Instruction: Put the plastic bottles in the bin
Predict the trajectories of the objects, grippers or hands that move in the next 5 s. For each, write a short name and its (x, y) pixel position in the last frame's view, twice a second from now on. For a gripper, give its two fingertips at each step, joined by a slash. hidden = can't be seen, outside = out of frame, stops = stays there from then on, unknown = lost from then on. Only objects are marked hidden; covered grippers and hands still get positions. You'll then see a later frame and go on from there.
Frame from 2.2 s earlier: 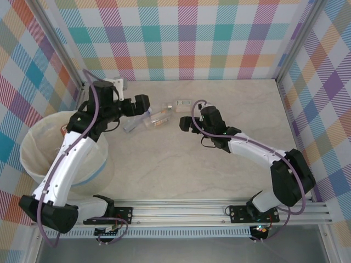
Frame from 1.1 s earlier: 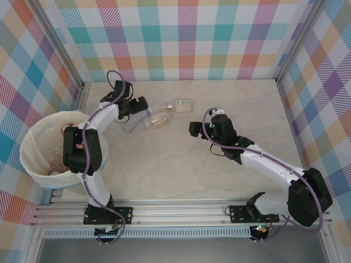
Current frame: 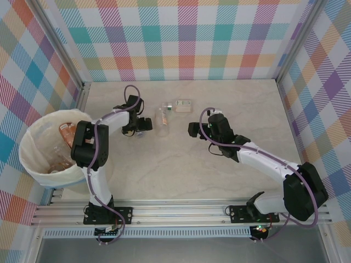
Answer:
blue-tinted bottle with white cap: (138, 122) (138, 119) (138, 117) (133, 103) (127, 88) (97, 84) (74, 98) (71, 116) (71, 125) stops
robot's left gripper: (131, 130)/(148, 128) (134, 127)/(145, 125) (137, 124)/(144, 123) (140, 114)/(147, 113) (139, 100)/(146, 99) (100, 94)/(109, 91) (66, 111)/(74, 105) (68, 127)/(86, 110) (69, 122)/(88, 106) (103, 108)/(123, 100) (137, 106)/(157, 103)
robot's right gripper: (192, 125)/(210, 126) (193, 126)/(211, 127) (193, 123)/(211, 124) (186, 122)/(203, 120) (172, 123)/(188, 117) (167, 121)/(181, 113) (164, 119)/(179, 111) (165, 119)/(180, 111) (166, 117)/(182, 111) (171, 117)/(188, 112) (182, 116)/(200, 114)

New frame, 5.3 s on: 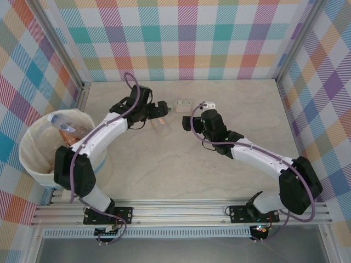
clear bottle with orange label: (160, 122) (160, 122) (159, 122) (157, 121) (155, 116) (137, 104) hidden hidden hidden (56, 160) (56, 160)
robot's left gripper: (145, 113)/(164, 109) (148, 123)/(165, 118) (151, 125)/(162, 122) (153, 127)/(162, 125) (152, 119)/(161, 117) (132, 102)/(144, 101) (48, 110)/(63, 101) (27, 145)/(44, 128) (54, 119)/(75, 102) (133, 94)/(152, 87) (160, 92)/(175, 87)
robot's right gripper: (186, 117)/(206, 116) (191, 119)/(211, 119) (195, 120)/(214, 120) (184, 121)/(202, 117) (180, 121)/(197, 116) (176, 119)/(193, 115) (171, 115)/(188, 112) (167, 111)/(184, 106) (169, 113)/(186, 109) (183, 111)/(201, 111) (196, 118)/(214, 120)

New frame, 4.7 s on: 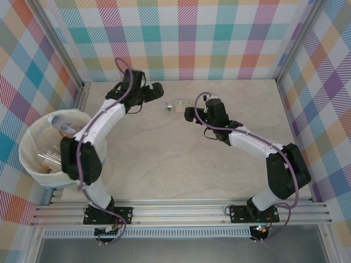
square clear bottle with green-white label: (178, 106) (180, 108) (181, 110) (183, 111) (182, 111) (182, 113) (190, 104) (176, 94) hidden hidden hidden
robot's left gripper: (142, 97)/(159, 90) (162, 91)/(177, 86) (169, 101)/(182, 96) (170, 112)/(185, 112) (175, 108)/(191, 110) (179, 108)/(187, 109) (187, 100)/(196, 102) (176, 92)/(186, 95) (102, 81)/(116, 80) (34, 130)/(47, 120) (35, 152)/(56, 132)
robot's right gripper: (188, 111)/(205, 112) (198, 118)/(216, 121) (199, 119)/(217, 122) (197, 120)/(214, 123) (197, 119)/(215, 123) (201, 120)/(219, 124) (201, 121)/(219, 124) (197, 123)/(215, 126) (188, 114)/(204, 117) (181, 109)/(197, 112) (178, 107)/(193, 110)

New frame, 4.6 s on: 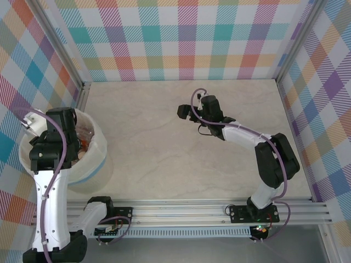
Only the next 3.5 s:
blue-tinted bottle with white cap: (71, 128) (71, 128) (71, 128) (71, 128) (65, 128) (60, 129) stops
clear bottle with orange label: hidden hidden hidden (56, 161) (50, 162) (46, 163) stops
square clear bottle with green-white label: hidden hidden hidden (65, 148) (59, 149) (51, 152) stops
bin with white liner: (64, 150) (64, 150) (64, 150) (64, 150) (58, 150) (51, 151) stops
robot's left gripper: (37, 139)/(49, 130) (37, 153)/(58, 132) (78, 116)/(99, 104) (134, 104)/(154, 104) (112, 124)/(132, 123) (110, 131)/(128, 130) (114, 133)/(132, 132) (112, 132)/(130, 131)
robot's right gripper: (180, 109)/(195, 112) (177, 106)/(192, 110) (185, 104)/(202, 108) (213, 109)/(232, 112) (227, 128)/(246, 128) stops

